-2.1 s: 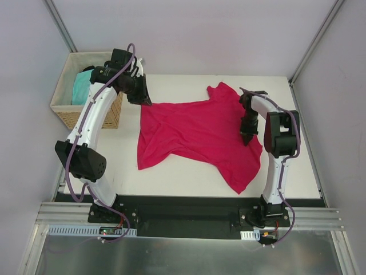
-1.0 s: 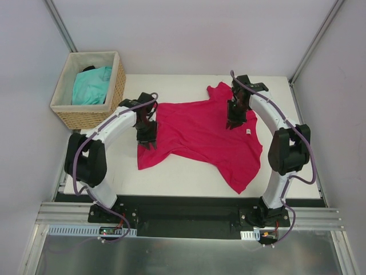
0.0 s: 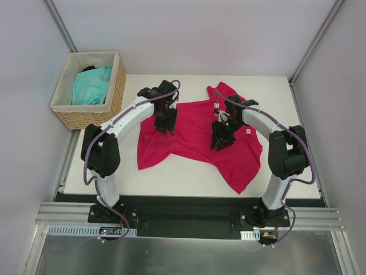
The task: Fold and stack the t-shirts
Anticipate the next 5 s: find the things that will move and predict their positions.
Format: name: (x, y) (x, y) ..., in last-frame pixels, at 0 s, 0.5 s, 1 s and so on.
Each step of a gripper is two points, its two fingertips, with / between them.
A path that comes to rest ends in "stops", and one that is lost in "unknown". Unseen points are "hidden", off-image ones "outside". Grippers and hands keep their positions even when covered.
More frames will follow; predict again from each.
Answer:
robot's left gripper: (166, 133)/(172, 134) (147, 101)/(154, 100) (146, 107)/(154, 106) (145, 109)/(153, 108) (143, 111)/(151, 109) (141, 110)/(149, 109) (141, 108)/(149, 108) (138, 104)/(149, 103) (140, 103)/(151, 101) stops
robot's right gripper: (211, 150)/(216, 150) (200, 154)/(204, 153) (199, 152)/(202, 151) (199, 154)/(202, 153) (199, 155)/(201, 155) (198, 160)/(198, 160) (196, 167)/(196, 167) (195, 166)/(200, 165) (216, 170)/(222, 170) (220, 170)/(226, 170) (222, 164)/(228, 163)

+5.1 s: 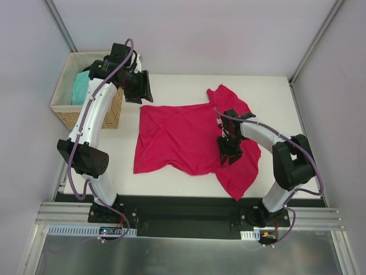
red t-shirt: (203, 139) (203, 139) (203, 139) (203, 139) (203, 140) (202, 141) (202, 141) (202, 141) (202, 141) (203, 140) (211, 135)
robot's left gripper: (142, 102)/(152, 100) (142, 102)/(152, 100) (142, 101)/(152, 100) (142, 101)/(152, 99) (143, 99)/(152, 98) (143, 100)/(155, 98) (137, 104)/(148, 102) (133, 98)/(143, 96) (133, 97)/(143, 95) (135, 89)/(145, 87) (138, 90)/(147, 87)
robot's right gripper: (222, 165)/(229, 164) (224, 171)/(230, 171) (225, 171)/(225, 171) (220, 172)/(220, 172) (212, 181)/(212, 181) (207, 176)/(214, 176) (224, 130)/(224, 130) (235, 116)/(235, 116) (245, 122)/(245, 122) (247, 121)/(247, 121) (256, 117)/(256, 117)

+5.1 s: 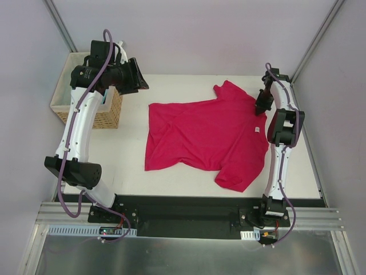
robot's left gripper: (138, 90)/(148, 86) (147, 107)/(148, 107) (155, 143)/(156, 143) (162, 142)/(163, 142) (156, 138)/(162, 138) (156, 139)/(161, 139) (156, 134)/(161, 134) (157, 127)/(162, 127) (153, 131)/(159, 131) (154, 136)/(159, 136) (156, 139)/(161, 138)
robot's right gripper: (257, 115)/(257, 115) (253, 108)/(253, 108) (227, 125)/(227, 125) (230, 141)/(230, 141) (230, 142)/(230, 142) (231, 142)/(231, 142) (227, 142)/(227, 142) (223, 139)/(223, 139) stops

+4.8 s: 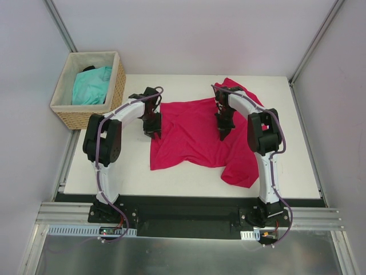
robot's left gripper: (155, 138)/(160, 138) (159, 139)/(160, 139) (153, 128)/(154, 128) (147, 132)/(149, 132) (139, 125)/(151, 125) (147, 156)/(147, 156) (154, 153)/(154, 153) (151, 157)/(152, 157) (152, 165)/(152, 165) (152, 163)/(153, 163) (142, 157)/(142, 157)
robot's right gripper: (222, 140)/(222, 140) (222, 140)/(222, 140) (222, 140)/(222, 140) (221, 141)/(221, 141) (222, 141)/(222, 141) (230, 150)/(237, 150) (229, 155)/(239, 156) (229, 152)/(238, 153) (225, 144)/(234, 145) (224, 143)/(233, 144) (224, 141)/(234, 141)

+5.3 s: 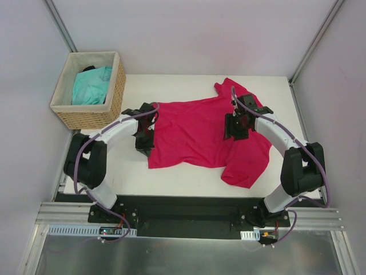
robot's left gripper: (149, 156)/(150, 156) (157, 163)/(157, 163) (156, 161)/(157, 161) (142, 162)/(143, 162) (142, 161)/(143, 161) (141, 152)/(142, 152) (150, 115)/(151, 115) (155, 115)/(156, 115) (156, 112)/(156, 112) (155, 110)/(156, 110) (156, 114)/(156, 114)
robot's right gripper: (224, 139)/(233, 139) (224, 138)/(233, 139) (226, 138)/(235, 138) (229, 133)/(238, 133) (229, 133)/(239, 134) (233, 132)/(243, 133) (241, 111)/(241, 111) (246, 113)/(246, 113) (242, 112)/(242, 112) (244, 122)/(244, 122) (243, 127)/(243, 127)

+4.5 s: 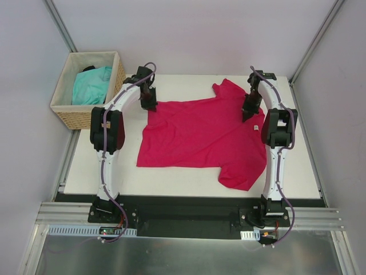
red t-shirt: (211, 133) (211, 133) (211, 133) (211, 133) (210, 133) (210, 132) (210, 131) (209, 130) (200, 125) stops
robot's left gripper: (155, 111)/(156, 110) (156, 115)/(156, 115) (156, 121)/(157, 121) (157, 121)/(158, 121) (157, 116)/(157, 116) (155, 114)/(155, 114) (151, 111)/(152, 110) (150, 110)/(151, 110) (144, 102)/(144, 101) (145, 102)/(145, 102) (138, 78)/(144, 75)
robot's right gripper: (244, 122)/(244, 122) (243, 127)/(243, 127) (241, 127)/(241, 127) (240, 128)/(240, 128) (240, 125)/(240, 125) (240, 121)/(243, 124) (236, 104)/(244, 108) (234, 105)/(242, 108) (237, 95)/(245, 99) (237, 96)/(245, 99) (243, 138)/(243, 138)

